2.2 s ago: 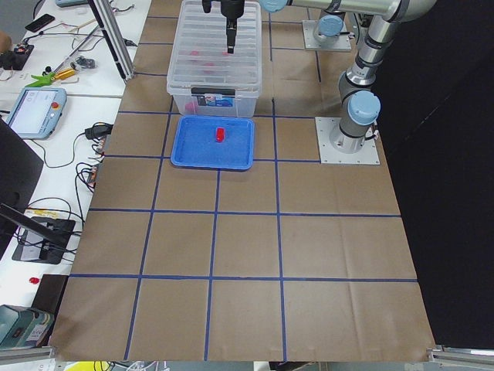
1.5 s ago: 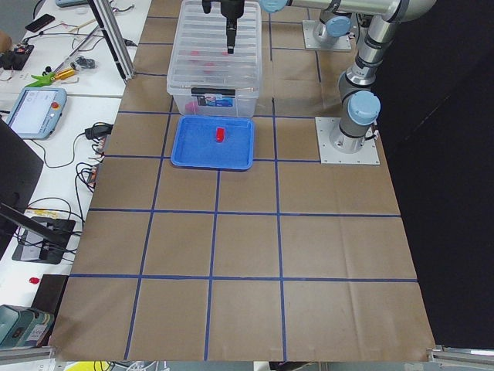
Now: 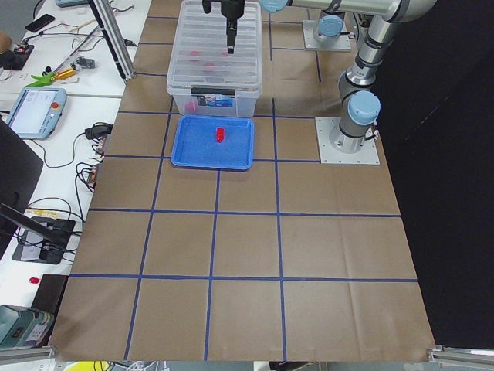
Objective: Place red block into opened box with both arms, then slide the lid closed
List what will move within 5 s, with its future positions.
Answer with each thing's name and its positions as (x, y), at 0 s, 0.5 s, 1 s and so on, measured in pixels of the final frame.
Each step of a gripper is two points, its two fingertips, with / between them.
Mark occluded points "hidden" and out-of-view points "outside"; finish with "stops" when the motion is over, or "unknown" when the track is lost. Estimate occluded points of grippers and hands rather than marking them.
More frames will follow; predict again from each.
clear ribbed plastic lid: (217, 43) (217, 43) (217, 42) (218, 38) (218, 34) (222, 25) (225, 16) (225, 13) (225, 11) stops
robot's left gripper: (231, 54)/(231, 39) (229, 55)/(233, 40) (226, 59)/(240, 47) (226, 67)/(248, 61) (223, 84)/(245, 83) (221, 105)/(243, 105) (215, 119)/(235, 119) (214, 128)/(233, 126) (214, 132)/(232, 131) (219, 133)/(227, 133) (219, 128)/(226, 127)
robot's right gripper: outside (231, 5)/outside (231, 8)/outside (231, 9)/outside (232, 5)/outside outside outside outside outside outside outside

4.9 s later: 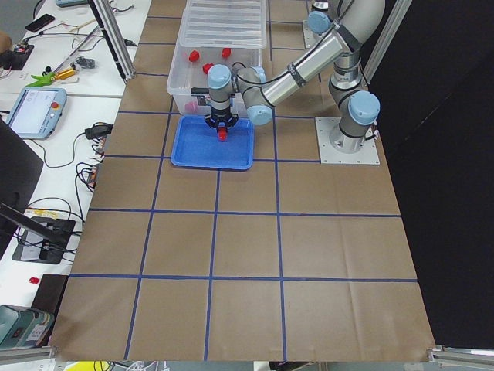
red block: (222, 134) (224, 112) (225, 94) (223, 88) (221, 81) hidden hidden hidden hidden hidden hidden
robot's left gripper: (219, 130)/(226, 130) (221, 113)/(229, 112) (223, 79)/(231, 78) (223, 64)/(231, 63) (217, 74)/(225, 74) (218, 89)/(225, 89) (218, 92)/(225, 91) (213, 70)/(232, 68) (222, 49)/(241, 43) (228, 48)/(240, 37) (235, 48)/(236, 34)

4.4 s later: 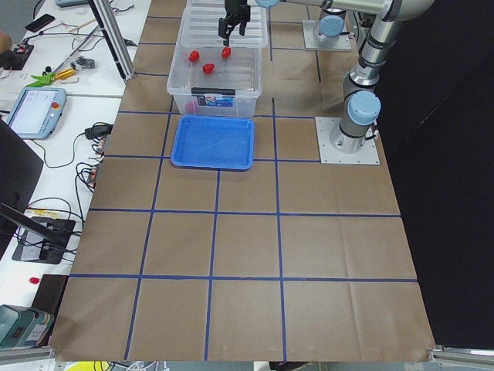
clear ribbed plastic lid: (225, 8) (225, 8) (225, 8) (225, 8) (225, 8) (225, 8) (225, 9) (223, 10) (222, 14) (221, 19) (220, 24)

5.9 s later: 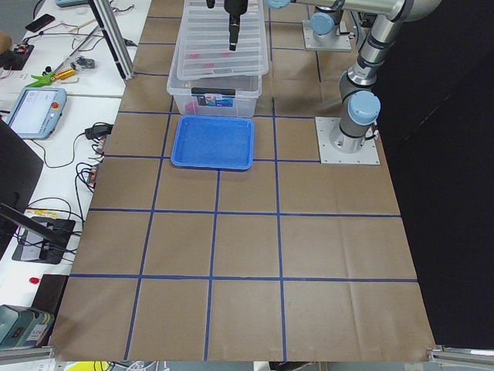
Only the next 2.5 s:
clear ribbed plastic lid: (223, 32) (223, 34) (222, 38) (221, 40) stops
robot's right gripper: (246, 2)/outside (248, 3)/outside (247, 5)/outside (246, 8)/outside (242, 3)/outside outside

